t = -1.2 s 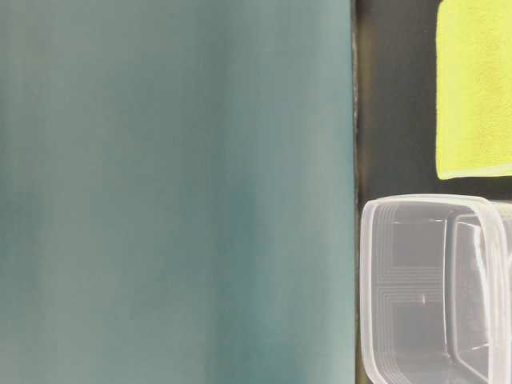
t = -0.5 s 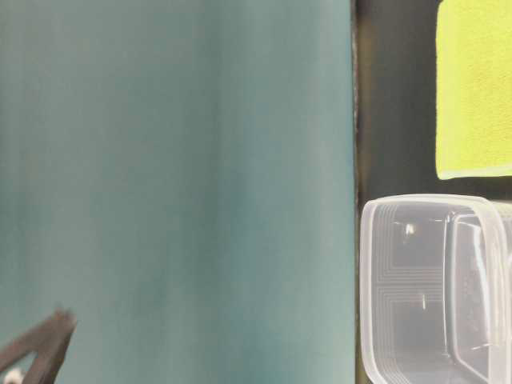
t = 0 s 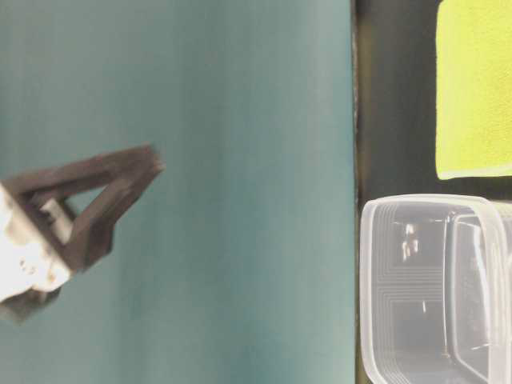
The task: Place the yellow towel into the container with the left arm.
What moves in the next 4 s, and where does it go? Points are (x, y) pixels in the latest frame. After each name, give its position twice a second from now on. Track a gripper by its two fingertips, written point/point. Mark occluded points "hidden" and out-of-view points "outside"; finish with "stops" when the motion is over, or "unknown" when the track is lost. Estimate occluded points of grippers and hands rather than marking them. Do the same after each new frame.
yellow towel: (484, 80) (484, 80) (484, 80) (486, 80) (426, 79) (302, 108) (227, 242) (334, 295) (399, 300)
black gripper: (152, 146)/(163, 166) (389, 54)/(390, 67) (510, 28)/(510, 40) (510, 37)/(510, 51) (426, 46)/(429, 53) (276, 86)/(281, 91) (210, 237)/(210, 244) (317, 293)/(317, 301) (382, 305)/(382, 313)

